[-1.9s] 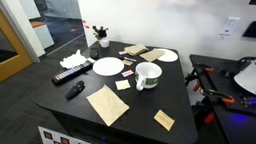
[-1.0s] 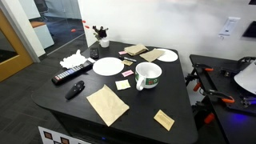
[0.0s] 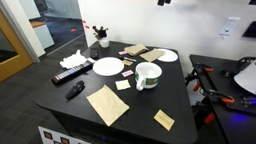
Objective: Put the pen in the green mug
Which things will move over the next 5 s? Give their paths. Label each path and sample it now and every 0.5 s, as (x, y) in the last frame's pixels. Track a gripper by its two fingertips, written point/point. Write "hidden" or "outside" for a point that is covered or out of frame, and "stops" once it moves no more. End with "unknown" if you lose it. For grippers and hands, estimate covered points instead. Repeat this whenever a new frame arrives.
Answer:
gripper: (166, 3)/(160, 5) (151, 11)/(144, 13) (141, 19)/(135, 23) (135, 30)/(129, 35) (133, 37)/(128, 42) (133, 37)/(128, 42) (133, 41)/(128, 47) (132, 44)/(126, 49) (130, 47)/(125, 53) (130, 50)/(125, 55) (130, 52)/(125, 57)

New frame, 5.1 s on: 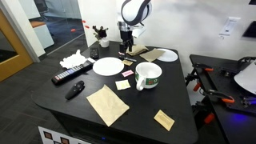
black and grey marker pen: (128, 59) (128, 58) (127, 58) (127, 57) (128, 48) (132, 42) (139, 40) (141, 42) (142, 45) (143, 52) (145, 58)
gripper: (130, 52)/(125, 58) (129, 54)/(125, 59) (126, 57)/(125, 58) (125, 56)/(124, 57) (125, 48)/(124, 49) (130, 42)/(129, 43) (136, 39)/(135, 40) (139, 41)/(140, 42) (138, 46)/(139, 47) (138, 53)/(140, 54) (141, 58)/(143, 59)

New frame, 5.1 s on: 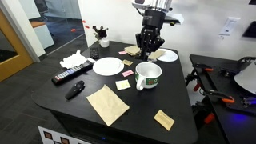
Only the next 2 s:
black and grey marker pen: (146, 59) (147, 64) (148, 69) (146, 74) (145, 76)
gripper: (142, 59)/(144, 61) (143, 65)/(146, 66) (146, 69)/(148, 70) (142, 68)/(153, 71) (138, 60)/(155, 66)

